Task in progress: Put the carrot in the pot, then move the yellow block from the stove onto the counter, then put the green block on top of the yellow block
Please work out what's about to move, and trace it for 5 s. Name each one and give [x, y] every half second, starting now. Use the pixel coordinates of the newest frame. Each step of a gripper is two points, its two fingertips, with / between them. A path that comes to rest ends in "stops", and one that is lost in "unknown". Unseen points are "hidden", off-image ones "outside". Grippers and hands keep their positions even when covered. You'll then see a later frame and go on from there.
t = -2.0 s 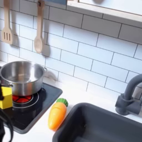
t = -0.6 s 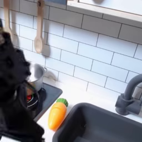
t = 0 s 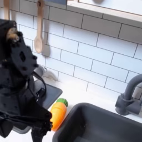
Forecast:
orange toy carrot: [58, 114] [58, 114] [58, 114] [58, 114] [58, 114] [58, 114] [58, 114] [58, 114] [55, 114] [52, 113] [50, 113]
gripper: [11, 131]/[38, 137] [14, 123]/[39, 129] [21, 116]/[45, 122] [36, 107]/[58, 112] [48, 98]/[68, 102] [51, 97]/[71, 100] [49, 101]/[68, 105] [46, 105]/[65, 109] [45, 108]/[64, 112] [42, 109]/[60, 113] [40, 111]/[58, 114]

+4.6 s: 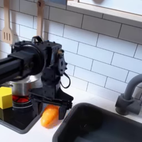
orange toy carrot: [51, 113] [49, 113] [47, 112] [43, 108] [40, 101] [38, 92] [34, 82] [30, 74] [22, 68] [19, 65] [18, 69]
gripper: [41, 110]/[60, 113] [40, 111]/[58, 114] [40, 112]/[53, 114] [37, 111]/[50, 113] [33, 104]/[47, 105] [36, 87]/[50, 88] [33, 80]/[46, 80] [24, 75]/[37, 75] [15, 69]/[27, 69] [13, 67]/[25, 66] [11, 71]/[24, 71]

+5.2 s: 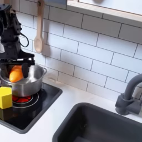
orange toy carrot: [17, 71] [24, 79] [26, 80] [25, 80] stops
gripper: [11, 73]/[23, 72] [8, 74]/[26, 74] [8, 72]/[26, 72] [10, 70]/[28, 69] [8, 70]/[27, 69] outside/[20, 79] outside/[10, 89] outside outside/[4, 100] outside/[6, 93] outside/[7, 93]

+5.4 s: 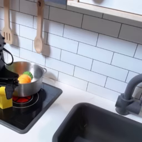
gripper: outside/[8, 94] outside/[8, 94] outside/[7, 94] outside/[7, 94] outside/[6, 98] outside/[6, 101] outside/[3, 103] outside outside/[0, 94] outside/[4, 90] outside/[8, 86]

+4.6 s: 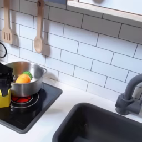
yellow block: [4, 97] [4, 97] [4, 97] [4, 97] [4, 97] [4, 97] [4, 97] [4, 97] [4, 97] [7, 98] [10, 100]
gripper: outside/[5, 90] outside/[8, 84] outside/[10, 82] outside/[1, 79] outside outside outside outside outside outside outside

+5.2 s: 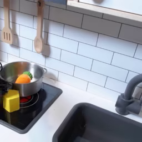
yellow block: [11, 101] [16, 102] [22, 103] [25, 104] stops
gripper: outside outside/[0, 101] outside/[8, 104] outside/[13, 107] outside/[16, 110] outside/[16, 110] outside/[18, 101] [1, 98]/[22, 100] [6, 101]/[26, 102] [10, 104]/[29, 106] [13, 108]/[32, 111]

